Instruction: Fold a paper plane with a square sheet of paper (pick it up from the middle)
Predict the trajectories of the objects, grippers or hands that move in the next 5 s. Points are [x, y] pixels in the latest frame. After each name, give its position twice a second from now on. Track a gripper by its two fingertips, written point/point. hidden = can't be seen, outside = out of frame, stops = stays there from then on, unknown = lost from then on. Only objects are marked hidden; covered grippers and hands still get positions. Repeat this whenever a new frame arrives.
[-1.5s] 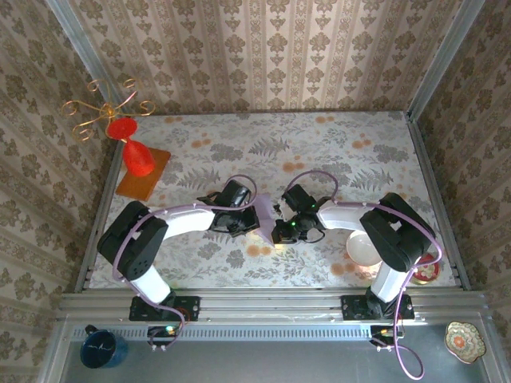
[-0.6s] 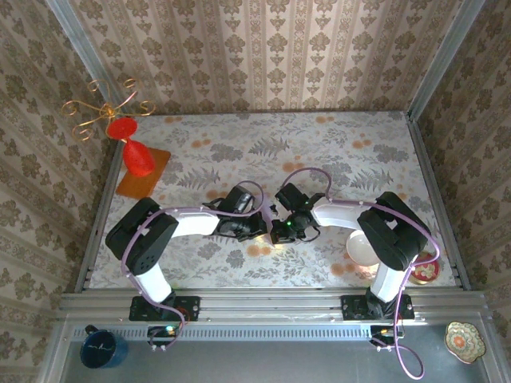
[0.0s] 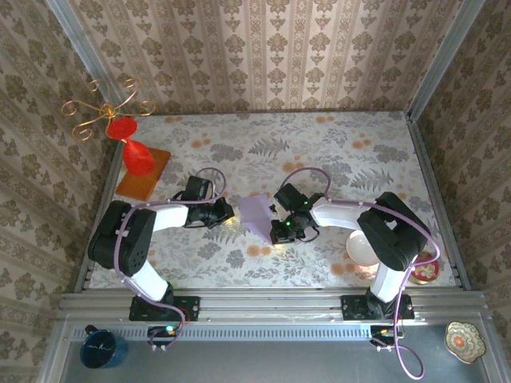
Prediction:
lilac paper sheet: [257, 215] [257, 215] [257, 215] [257, 215] [257, 215] [258, 214] [258, 212] [257, 207] stops
robot's left gripper: [233, 215]/[234, 214] [241, 220]/[248, 216] [242, 224]/[251, 216] [244, 226]/[252, 218] [248, 221]/[253, 215] [252, 220]/[256, 217] [254, 219]/[254, 218] [255, 208]/[255, 208] stops
robot's right gripper: [276, 241]/[277, 241] [267, 223]/[273, 223] [265, 227]/[272, 228] [267, 228]/[273, 229] [267, 227]/[274, 228] [268, 227]/[274, 228] [270, 225]/[277, 226] [273, 217]/[284, 213] [264, 225]/[273, 219] [269, 223]/[277, 218] [272, 223]/[277, 220]

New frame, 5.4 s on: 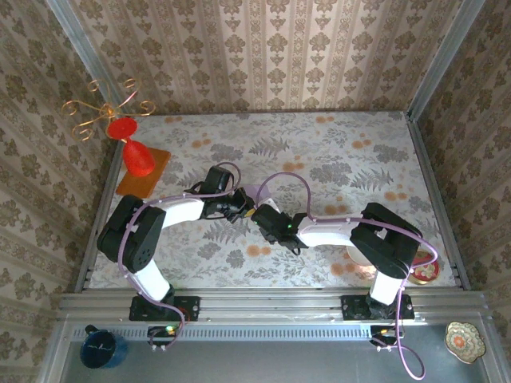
robot's left gripper: [256, 209]/[256, 208] [256, 209]/[257, 208] [240, 203]/[246, 197] [226, 206]/[231, 199] [243, 215]/[251, 208] [253, 215]/[259, 210] [255, 215]/[261, 211] [254, 220]/[262, 215] [252, 221]/[262, 216] [255, 206]/[261, 202] [263, 208]/[265, 206]
robot's right gripper: [272, 223]/[277, 220] [273, 223]/[276, 221] [272, 225]/[273, 224] [268, 225]/[269, 224] stops

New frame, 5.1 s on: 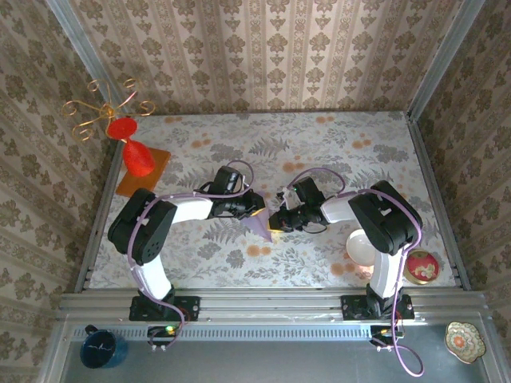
robot's right gripper: [268, 228]/[269, 228] [267, 228]/[269, 228] [272, 228]/[278, 230] [274, 230]/[279, 231] [271, 235]/[276, 236] [272, 237]/[274, 237] [272, 237]/[274, 238] [273, 237]/[275, 238] [275, 229]/[281, 230] [264, 225]/[267, 225] [264, 228]/[267, 229]

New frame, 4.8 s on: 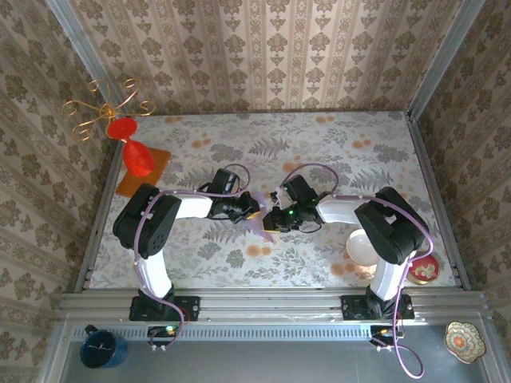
robot's right gripper: [263, 227]/[267, 228] [264, 230]/[267, 230] [265, 232]/[268, 232] [270, 235]/[272, 235] [270, 235]/[273, 235] [268, 229]/[272, 228] [265, 224]/[267, 224] [268, 229]/[270, 229] [275, 238]/[276, 239] [279, 235]/[284, 236] [280, 239]/[282, 239]

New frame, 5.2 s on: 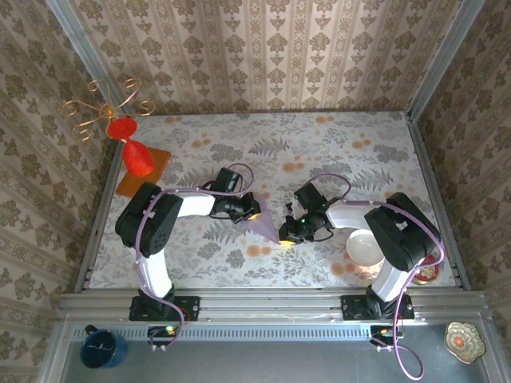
robot's left gripper: [260, 213]/[260, 213] [260, 214]/[260, 213] [260, 213]/[260, 213] [260, 214]/[260, 213] [260, 214]/[260, 213] [260, 214]/[261, 213] [260, 214]/[261, 213] [265, 218]/[266, 217] [257, 212]/[258, 212] [237, 196]/[238, 196] [240, 190]/[247, 188]
robot's right gripper: [280, 240]/[281, 240] [277, 228]/[280, 229] [271, 232]/[273, 233] [275, 239]/[277, 240] [277, 242]/[279, 242] [269, 226]/[272, 227] [271, 231]/[272, 231] [271, 231]/[272, 231] [272, 232]/[273, 232] [271, 231]/[272, 231] [266, 215]/[274, 216]

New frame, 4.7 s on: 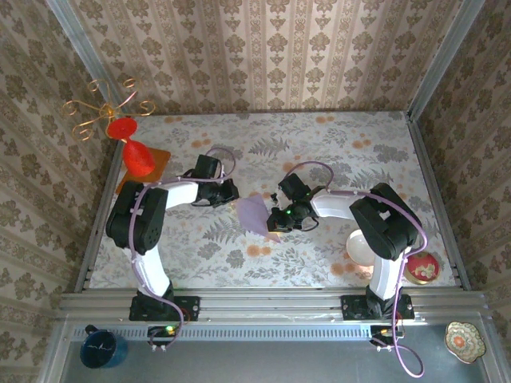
lilac paper sheet: [255, 216] [256, 216] [257, 216] [258, 216] [259, 214] [258, 205] [258, 194] [258, 185] [257, 184] [255, 183] [252, 183]
robot's left gripper: [237, 196]/[238, 196] [238, 196]/[248, 192] [244, 211]/[255, 205] [246, 218]/[256, 212] [247, 222]/[257, 215] [248, 196]/[257, 188] [257, 188]/[261, 183] [259, 183]/[260, 181] [259, 181]/[260, 180] [260, 180]/[260, 179] [255, 182]/[256, 182]
robot's right gripper: [270, 230]/[272, 230] [271, 206]/[280, 208] [267, 212]/[273, 213] [265, 216]/[269, 217] [264, 213]/[265, 214] [264, 191]/[264, 191] [265, 186]/[265, 186] [266, 183]/[267, 183] [268, 181]/[268, 181] [268, 179]/[268, 180] [287, 176]/[293, 181]

